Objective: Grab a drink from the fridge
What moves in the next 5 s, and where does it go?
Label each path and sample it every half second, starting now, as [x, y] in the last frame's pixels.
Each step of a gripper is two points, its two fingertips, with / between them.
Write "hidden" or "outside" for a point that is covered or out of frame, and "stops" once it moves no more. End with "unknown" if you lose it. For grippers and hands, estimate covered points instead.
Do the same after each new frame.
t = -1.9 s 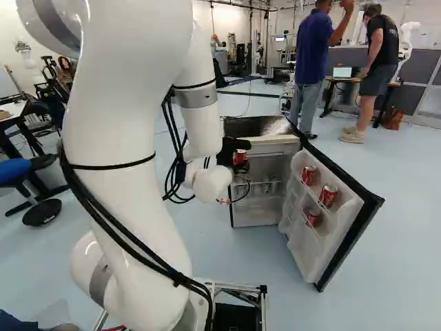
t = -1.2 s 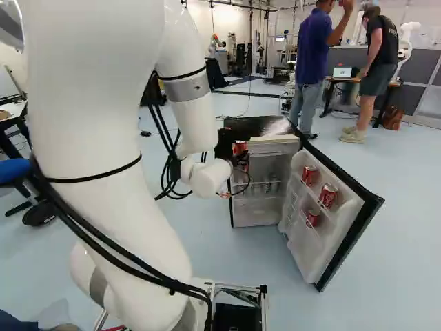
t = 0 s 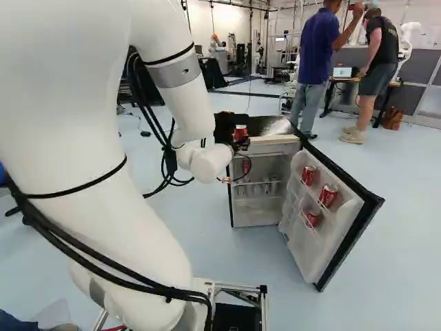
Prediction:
red soda can: [240, 133] [242, 131] [243, 130] [244, 129] [246, 127] [247, 125] [248, 126] [248, 126] [248, 126] [248, 126] hidden
black two-finger gripper: [234, 136]/[247, 139] [235, 134]/[249, 136] [237, 133]/[250, 135] [238, 131]/[251, 134] [240, 129]/[253, 131] [241, 127]/[254, 130] [241, 127]/[256, 130] [239, 126]/[259, 131] [236, 125]/[265, 131] [241, 123]/[270, 129] [254, 118]/[282, 125]

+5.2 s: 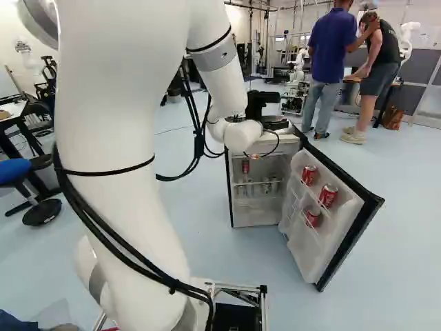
black two-finger gripper: [259, 116]/[287, 123] [274, 115]/[301, 123] [291, 115]/[318, 123] [307, 112]/[333, 122] [319, 114]/[346, 123] [327, 122]/[357, 133] [333, 130]/[365, 143] [336, 138]/[372, 154] [339, 145]/[379, 165] [345, 159]/[382, 180] [343, 173]/[380, 195]

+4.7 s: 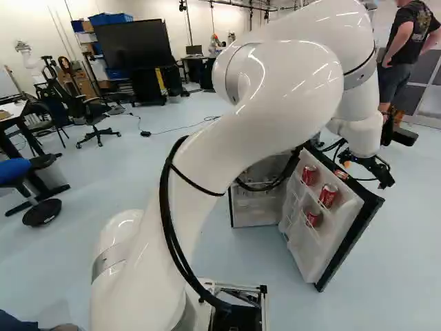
black mini fridge door: [328, 210] [328, 210] [315, 214] [301, 214] [287, 212] [279, 208] [275, 206] [272, 204] [270, 202] [270, 199] [268, 196]
black two-finger gripper: [347, 165]/[382, 188] [341, 179]/[378, 200] [335, 177]/[368, 202] [325, 180]/[357, 205] [314, 183]/[346, 208] [303, 184]/[333, 211] [292, 185]/[322, 210] [281, 185]/[310, 209] [270, 185]/[299, 207] [262, 181]/[290, 202] [253, 177]/[281, 194]

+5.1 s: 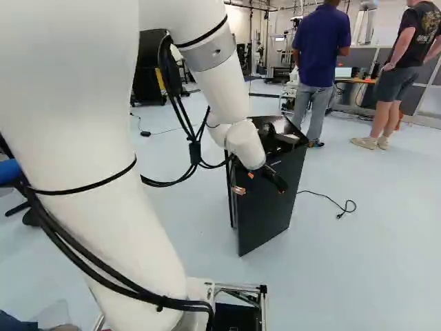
black mini fridge door: [268, 195] [267, 192] [266, 189] [265, 187] stops
black two-finger gripper: [251, 177]/[280, 192] [243, 170]/[272, 184] [234, 164]/[263, 174] [228, 159]/[256, 168] [226, 156]/[254, 165] [225, 154]/[253, 162] [225, 152]/[253, 161] [220, 157]/[249, 165] [226, 156]/[252, 165] [229, 146]/[255, 154] [232, 136]/[257, 143]

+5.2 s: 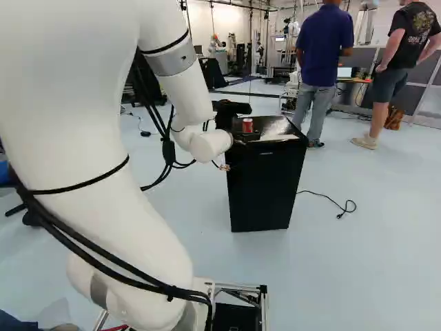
red soda can: [248, 128] [248, 128] [248, 128] [248, 127] [247, 126] [247, 125] [246, 123] [246, 119] [245, 117] [243, 115] [240, 115]
black two-finger gripper: [233, 132]/[258, 138] [232, 131]/[258, 136] [233, 130]/[259, 135] [235, 129]/[260, 134] [237, 127]/[260, 132] [239, 126]/[258, 130] [240, 125]/[254, 128] [240, 120]/[252, 123] [239, 117]/[251, 120] [237, 117]/[249, 119] [233, 117]/[247, 119]

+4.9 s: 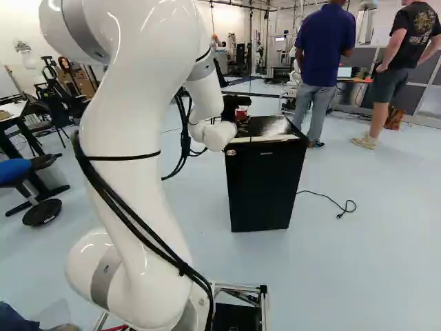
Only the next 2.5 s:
red soda can: [241, 114] [234, 118] [222, 126] [212, 138] [205, 148] [203, 153]
black two-finger gripper: [235, 116]/[248, 119] [227, 120]/[240, 123] [216, 128]/[229, 130] [206, 140]/[220, 143] [199, 150]/[214, 153] [196, 155]/[212, 158]

